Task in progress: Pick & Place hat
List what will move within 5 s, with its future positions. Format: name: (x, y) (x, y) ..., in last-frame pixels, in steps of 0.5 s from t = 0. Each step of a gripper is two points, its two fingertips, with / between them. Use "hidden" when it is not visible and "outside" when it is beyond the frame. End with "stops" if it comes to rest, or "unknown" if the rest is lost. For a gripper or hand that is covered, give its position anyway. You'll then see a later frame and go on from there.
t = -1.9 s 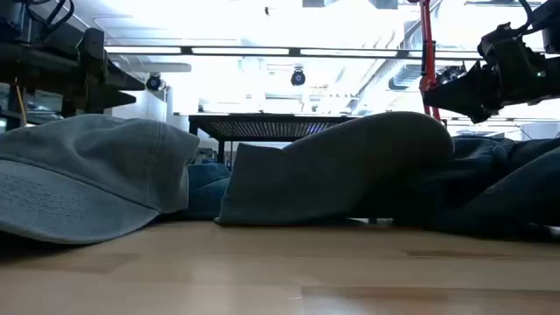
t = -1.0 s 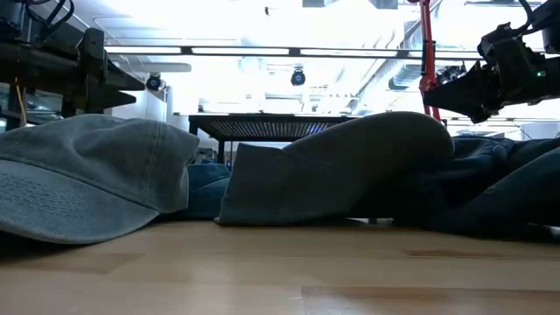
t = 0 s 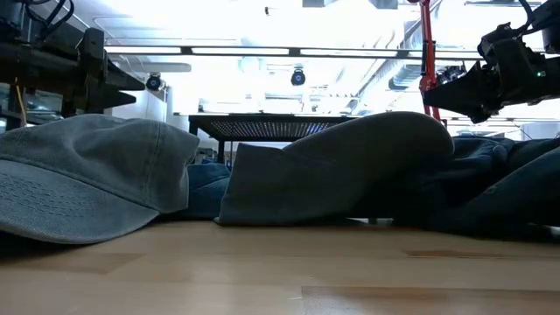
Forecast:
robot's right gripper: (423, 96)/(423, 101) (423, 96)/(423, 101) (423, 96)/(423, 101) (434, 49)/(433, 59) (450, 60)/(459, 66) (474, 101)/(493, 104) (488, 139)/(533, 140) (489, 151)/(533, 151) (482, 155)/(524, 158) (453, 153)/(490, 161) (405, 170)/(436, 181)

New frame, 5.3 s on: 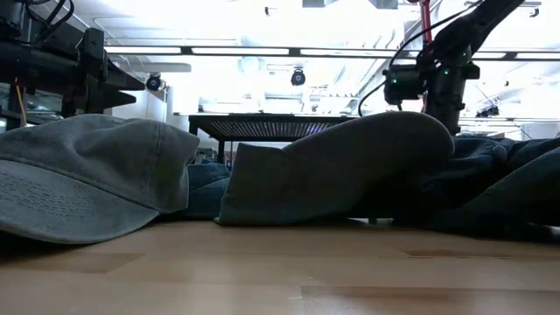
gray baseball cap: hidden hidden hidden (475, 160) (471, 143) (456, 101) (444, 71) (442, 62) (430, 47) (403, 16) (366, 0)
robot's left gripper: (138, 100)/(146, 88) (138, 100)/(146, 88) (138, 100)/(146, 88) (138, 100)/(146, 88) (138, 100)/(146, 88) (138, 100)/(146, 88) (138, 100)/(146, 88) (138, 100)/(146, 89) (139, 100)/(146, 88) (144, 91)/(148, 71) (149, 57)/(146, 30)
robot's right gripper: (407, 182)/(439, 190) (403, 189)/(437, 196) (418, 192)/(438, 196) (438, 169)/(440, 170) (440, 108)/(440, 109) (443, 49)/(443, 50) (436, 19)/(436, 20) (438, 11)/(437, 13) outside outside outside

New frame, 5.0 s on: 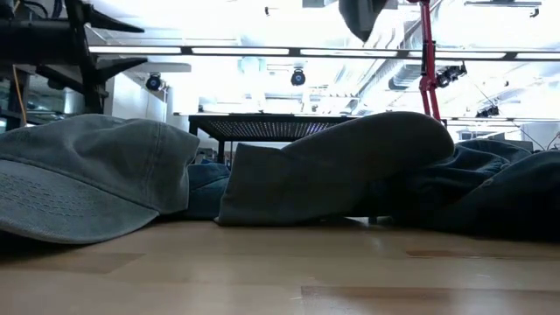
gray baseball cap: (366, 0) (348, 0) hidden hidden hidden hidden hidden hidden hidden hidden hidden
robot's left gripper: (149, 57)/(146, 30) outside outside outside outside outside outside outside outside outside outside

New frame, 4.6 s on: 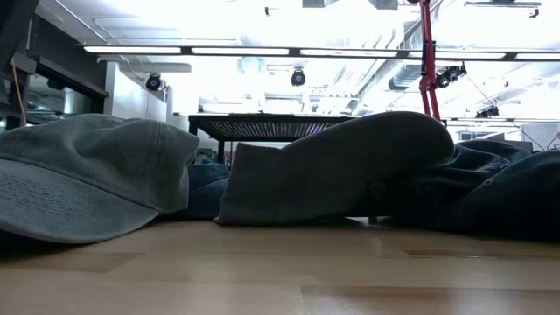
gray baseball cap: hidden hidden hidden (341, 0) (341, 18) (339, 38) (328, 46) (317, 55) (318, 58) (323, 61) (329, 63)
robot's right gripper: outside outside outside outside outside outside outside/(369, 9) (364, 15)/(346, 33) (353, 18)/(339, 33) (350, 37)/(346, 40) (353, 24)/(350, 28)

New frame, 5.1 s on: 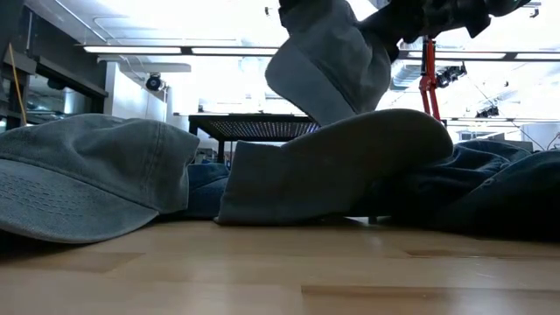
gray baseball cap: (331, 63) (351, 59) (330, 64) (316, 75) (313, 96) (315, 101) (316, 106) stops
robot's left gripper: outside outside outside outside (234, 9)/outside (233, 20)/(229, 1) (234, 18)/(232, 0) (234, 19)/(232, 0) (234, 19)/outside (234, 19)/(232, 0) (225, 7)/outside
robot's right gripper: (353, 26)/(350, 31) outside (314, 4)/(313, 7) (308, 37)/(308, 39) (307, 78)/(308, 80) (310, 90)/(310, 91) (309, 92)/(309, 93) (302, 99)/(302, 99) (300, 100)/(300, 101) (308, 77)/(311, 80) (334, 9)/(336, 19)

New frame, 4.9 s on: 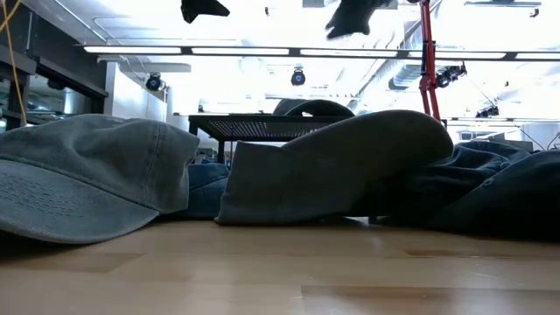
robot's left gripper: (228, 13)/outside outside (190, 30)/(185, 6) (182, 26)/outside (175, 31)/outside (140, 94)/(145, 81) (138, 146)/(152, 133) (130, 179)/(148, 166) (130, 202)/(151, 191) (121, 215)/(138, 211) (120, 215)/(122, 215)
robot's right gripper: (326, 24)/(329, 33) outside outside/(365, 7) (392, 11)/(377, 28) (387, 28)/(369, 46) (331, 36)/(344, 60) (323, 35)/(343, 61) stops

